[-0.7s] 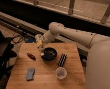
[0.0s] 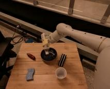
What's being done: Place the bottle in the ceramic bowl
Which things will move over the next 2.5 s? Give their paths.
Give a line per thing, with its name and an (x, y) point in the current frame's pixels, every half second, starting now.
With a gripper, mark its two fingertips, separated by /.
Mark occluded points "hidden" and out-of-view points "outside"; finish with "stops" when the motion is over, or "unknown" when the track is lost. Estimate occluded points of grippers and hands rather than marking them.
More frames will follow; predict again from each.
clear plastic bottle with white cap: (45, 43) (47, 43) (48, 43) (48, 46) (48, 49) (48, 50)
robot's right gripper: (46, 45)/(47, 45) (47, 45)/(48, 45) (48, 45)/(49, 45) (46, 49)/(50, 48) (44, 51)/(52, 51) (43, 52)/(51, 52)

